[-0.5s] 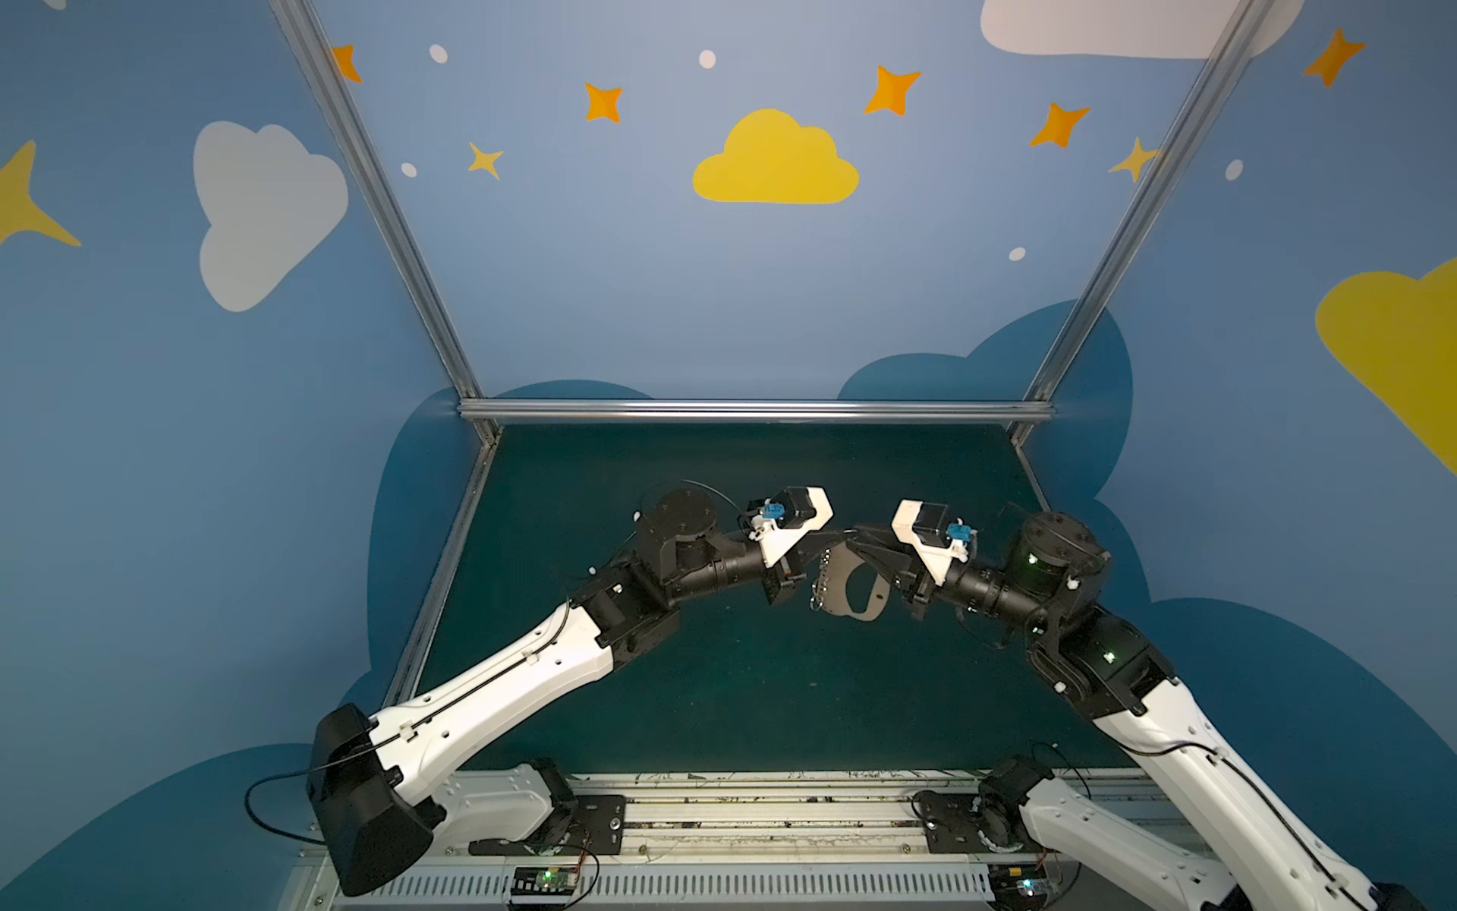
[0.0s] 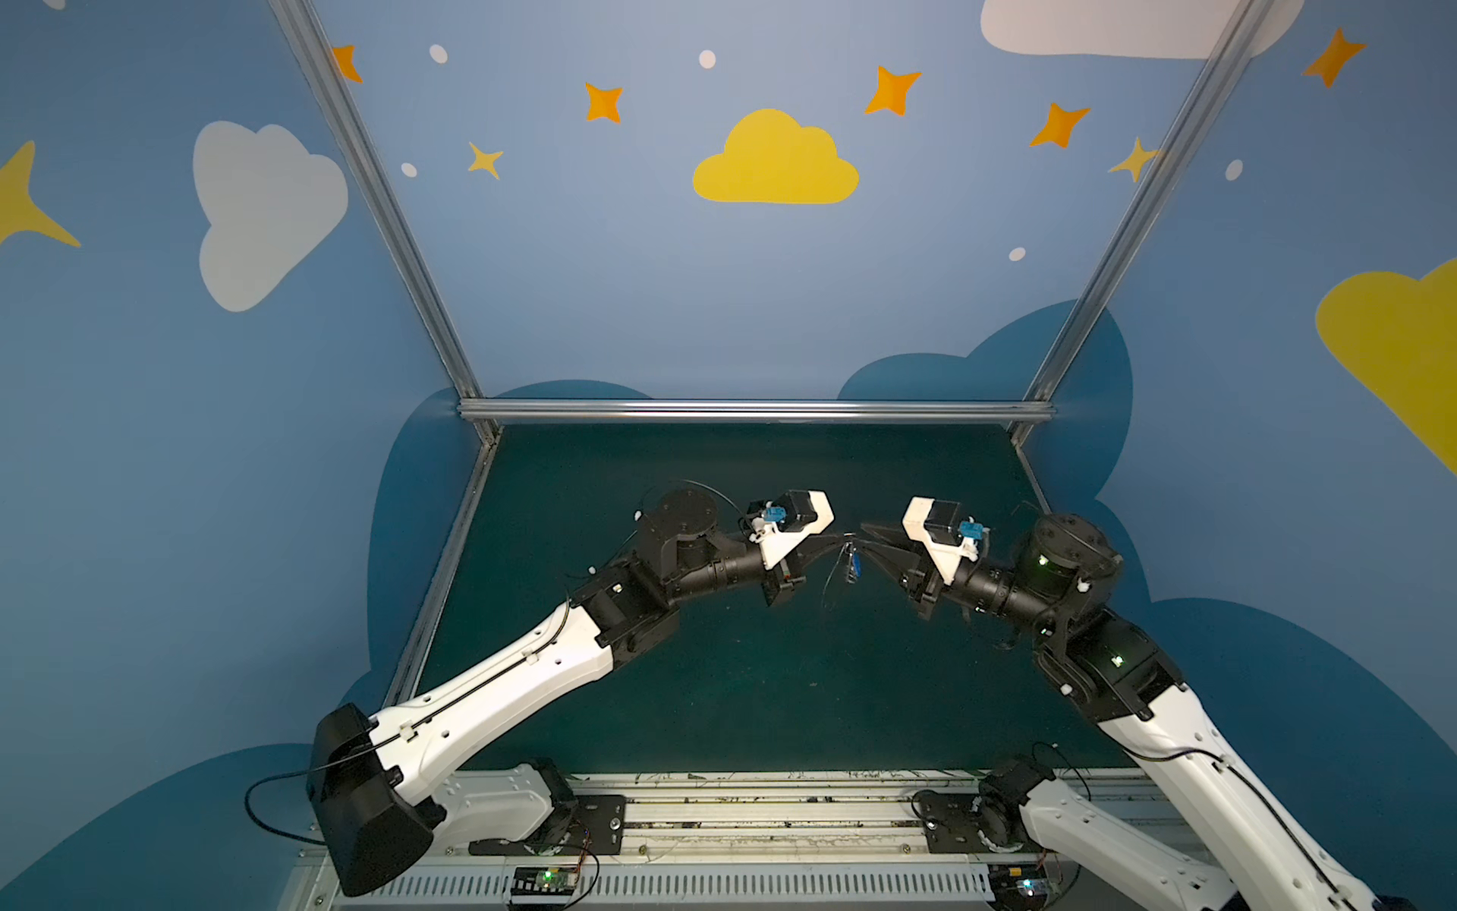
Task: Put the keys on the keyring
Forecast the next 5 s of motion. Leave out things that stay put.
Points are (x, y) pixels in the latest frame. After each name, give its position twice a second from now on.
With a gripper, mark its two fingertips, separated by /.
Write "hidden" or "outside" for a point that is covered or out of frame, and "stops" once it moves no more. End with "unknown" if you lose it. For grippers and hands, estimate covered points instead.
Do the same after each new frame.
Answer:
grey metal keyring plate: (835, 576) (840, 576) (844, 576) (825, 587) (829, 599) (842, 599) (838, 594) (833, 574) (842, 560) (842, 547) (835, 548)
blue-headed key: (851, 565) (848, 566) (845, 567) (846, 580) (847, 590) (845, 588) (845, 583) (840, 565) (849, 544) (854, 533) (856, 527)

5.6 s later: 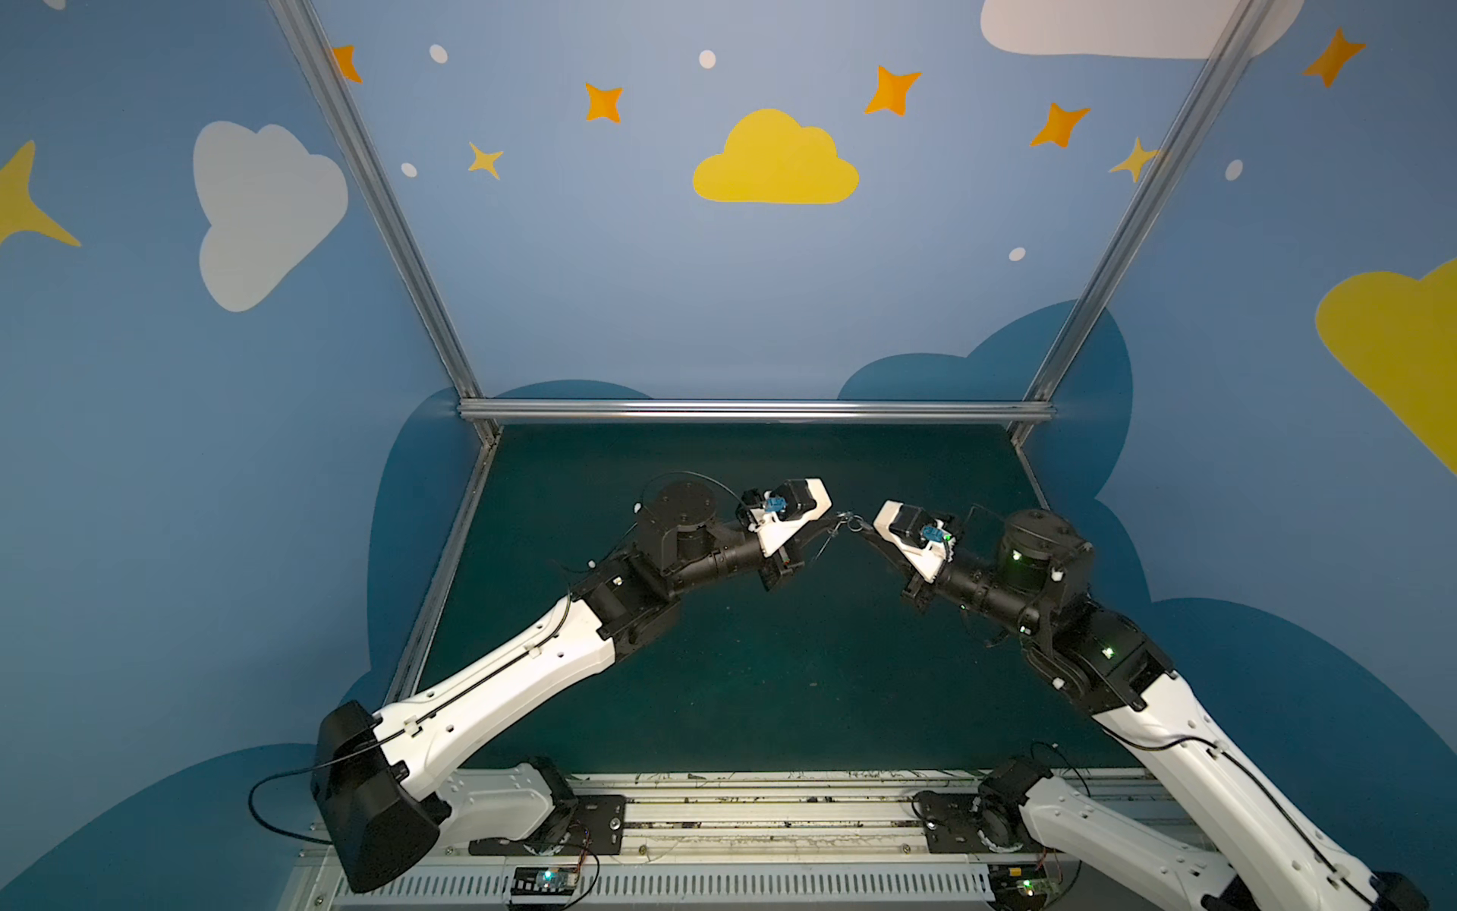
grey metal keyring plate: (829, 551) (835, 569) (839, 586) (826, 590) (769, 609) (707, 600) (723, 593) (758, 598) (774, 599) stops
blue-headed key: (863, 528) (865, 528) hidden hidden hidden hidden hidden hidden (838, 593) stops
left gripper: (840, 515)/(840, 519) (847, 524)/(847, 528) (845, 533)/(845, 538) (822, 536)/(823, 543) (720, 536)/(726, 544) (664, 528)/(670, 528) (668, 541)/(676, 541) (683, 542)/(694, 543) (667, 543)/(676, 549) (616, 563)/(625, 579) (596, 569)/(607, 592)
right gripper: (861, 526)/(858, 531) (861, 524)/(861, 531) (855, 533)/(855, 540) (826, 550)/(826, 559) (755, 570)/(755, 577) (695, 559)/(695, 566) (730, 557)/(730, 564) (793, 574)/(797, 583) (848, 581)/(853, 596) (888, 577)/(895, 599) (906, 571)/(915, 596)

